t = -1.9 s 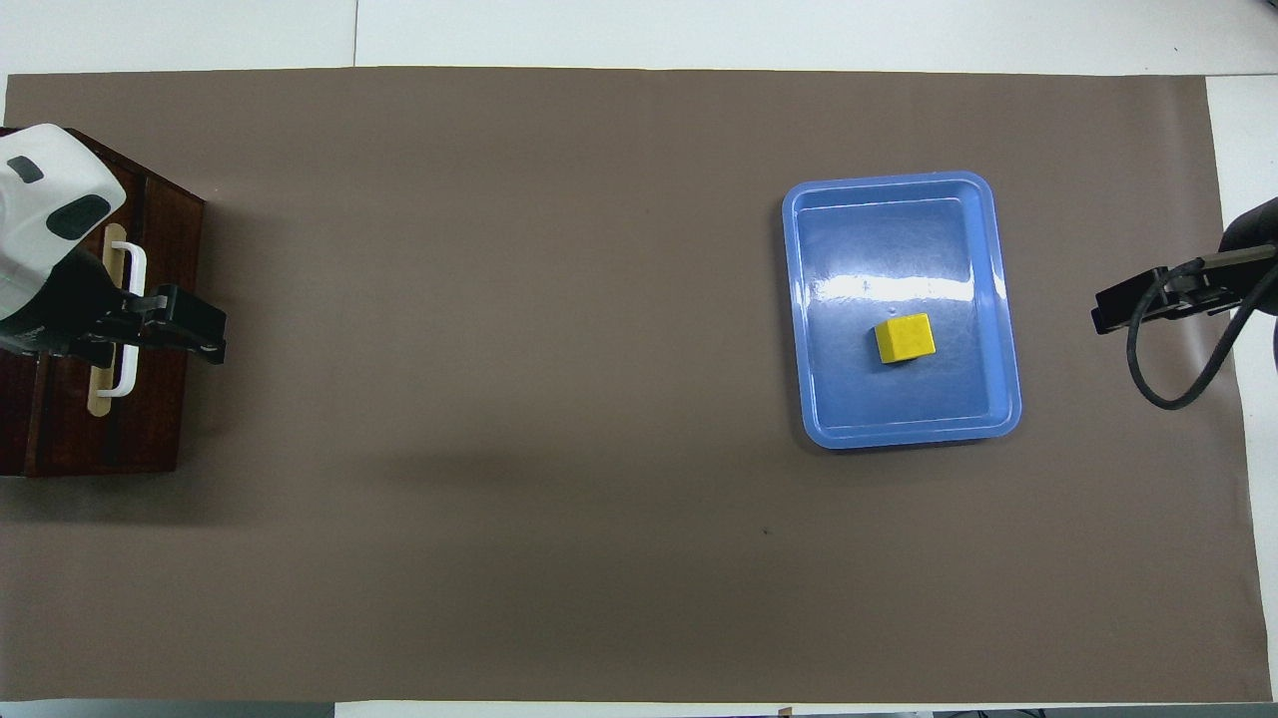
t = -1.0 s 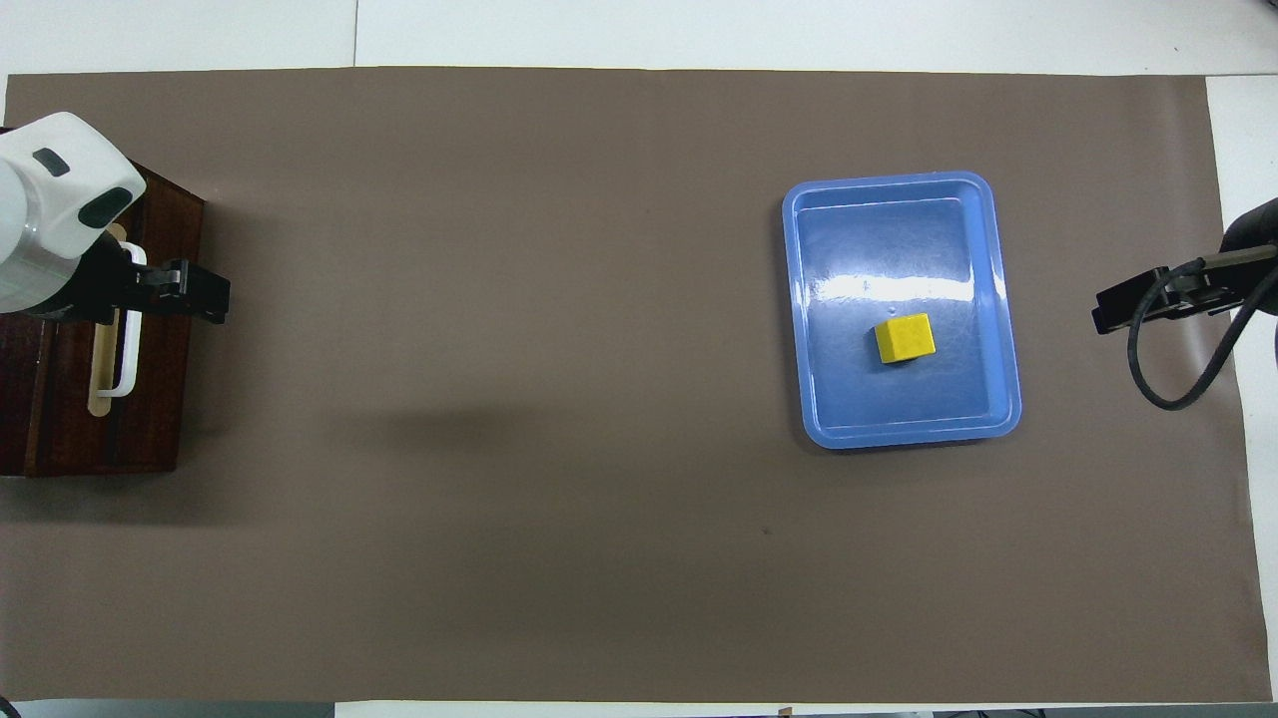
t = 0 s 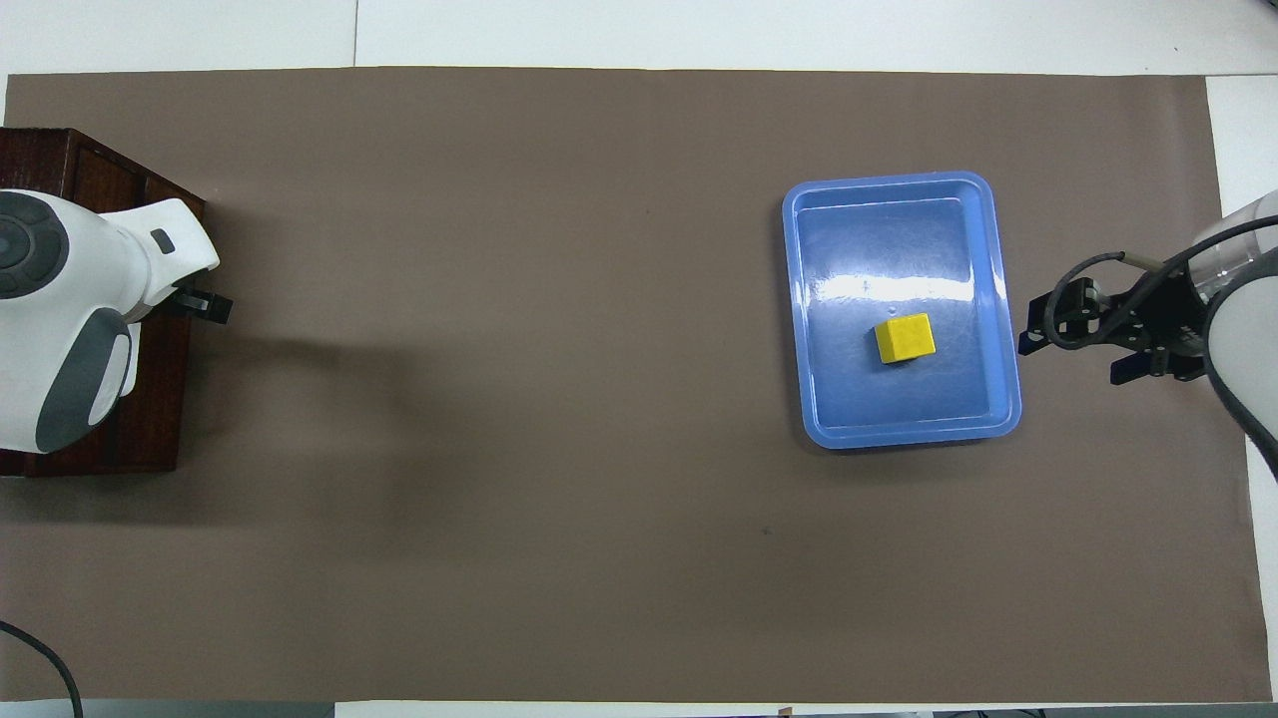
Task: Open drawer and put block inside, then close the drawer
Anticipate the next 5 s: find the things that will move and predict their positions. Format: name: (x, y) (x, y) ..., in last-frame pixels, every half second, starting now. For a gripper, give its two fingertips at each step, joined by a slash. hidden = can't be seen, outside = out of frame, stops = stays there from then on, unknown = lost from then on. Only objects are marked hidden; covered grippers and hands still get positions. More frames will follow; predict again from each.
yellow block: (905, 339) (905, 339) (905, 339) (905, 339) (905, 339) (905, 342) (907, 337) (879, 310) (772, 278) (650, 279) (607, 291)
wooden drawer with white handle: (88, 315) (102, 315) (139, 315) (150, 315) stops
robot's left gripper: (204, 304)/(115, 282) (251, 308)/(165, 292) (347, 317)/(265, 305) (332, 307)/(241, 303) (361, 299)/(278, 353) (412, 298)/(381, 386) (427, 309)/(410, 397) (423, 306)/(412, 393) (428, 303)/(424, 388) (499, 293)/(509, 376) (563, 278)/(579, 358)
robot's right gripper: (1115, 370)/(1027, 344) (995, 384)/(950, 319) (967, 385)/(936, 317) (952, 366)/(923, 298) (933, 375)/(907, 309) (929, 378)/(905, 315) (918, 366)/(904, 328) (913, 326)/(900, 285) (781, 295)/(769, 248) (637, 309)/(629, 261) (615, 315)/(608, 267)

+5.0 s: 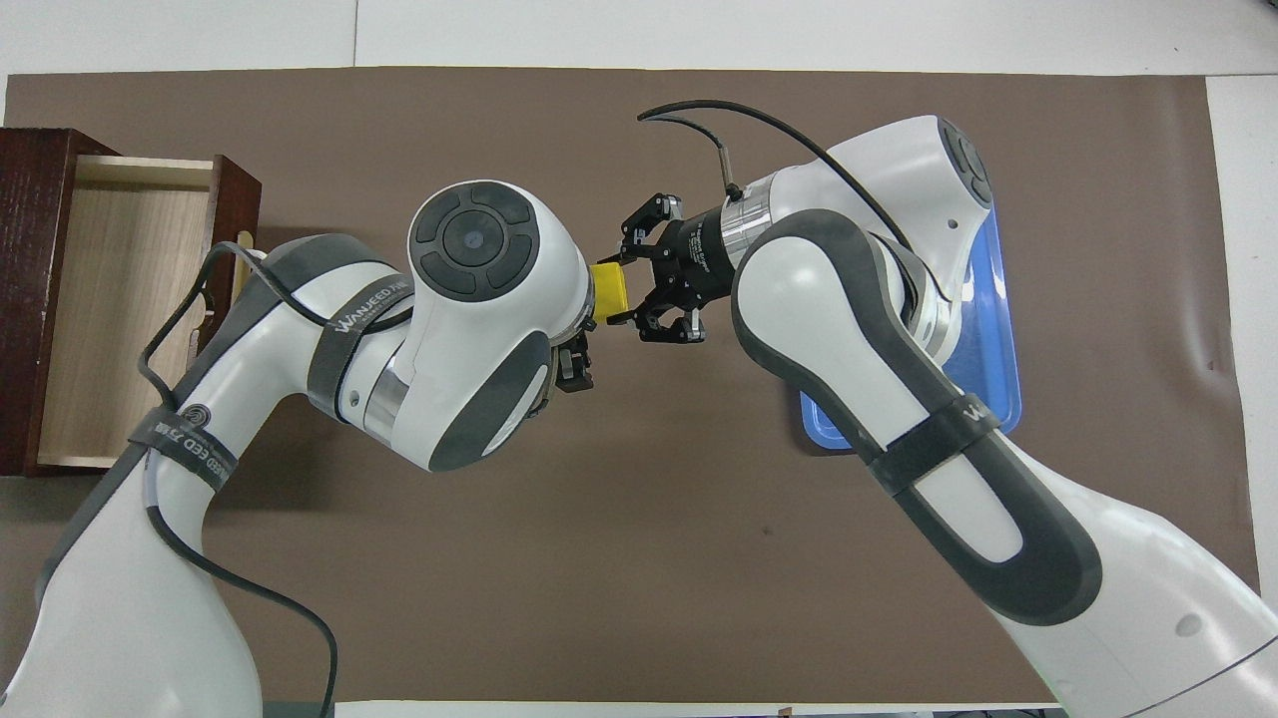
yellow block: (605, 291) (602, 291) (590, 291) (572, 291) (442, 281) (146, 302) (105, 326) (146, 343) (159, 351) (120, 347) hidden
wooden drawer with white handle: (150, 315) (150, 315) (150, 315) (150, 315) (150, 315) (150, 315) (150, 315) (150, 315) (150, 315) (133, 315) (90, 315)
robot's left gripper: (563, 277)/(579, 357) (570, 269)/(586, 342) (573, 278)/(583, 326) (552, 273)/(561, 321) (318, 255)/(311, 308) (145, 279)/(131, 332) (107, 307)/(100, 357) (139, 307)/(132, 377) (266, 278)/(257, 363) (202, 276)/(190, 359) (90, 279)/(69, 362)
robot's right gripper: (615, 316)/(607, 268) (612, 318)/(603, 270) (612, 320)/(603, 272) (627, 324)/(616, 242) (681, 293)/(673, 209) (865, 299)/(821, 220) (1049, 317)/(963, 285) (1202, 310)/(1093, 317) (1235, 298)/(1129, 318) (1222, 322)/(1118, 339) (1228, 341)/(1127, 354)

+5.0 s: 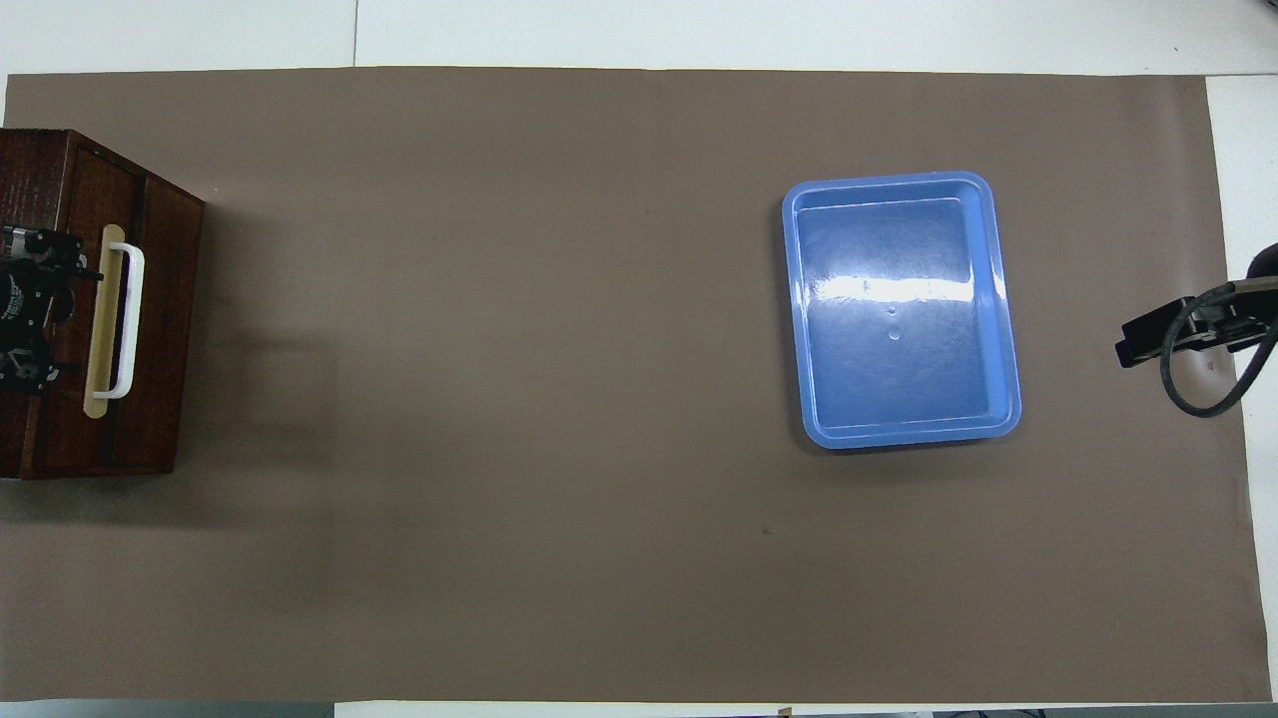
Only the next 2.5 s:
robot's left gripper: (90, 280)/(69, 362) (145, 271)/(102, 350) (226, 334)/(129, 369) (247, 354)/(147, 368) (253, 350)/(151, 359) (240, 351)/(136, 354)
robot's right gripper: (1228, 341)/(1127, 354) (1254, 320)/(1146, 332) stops

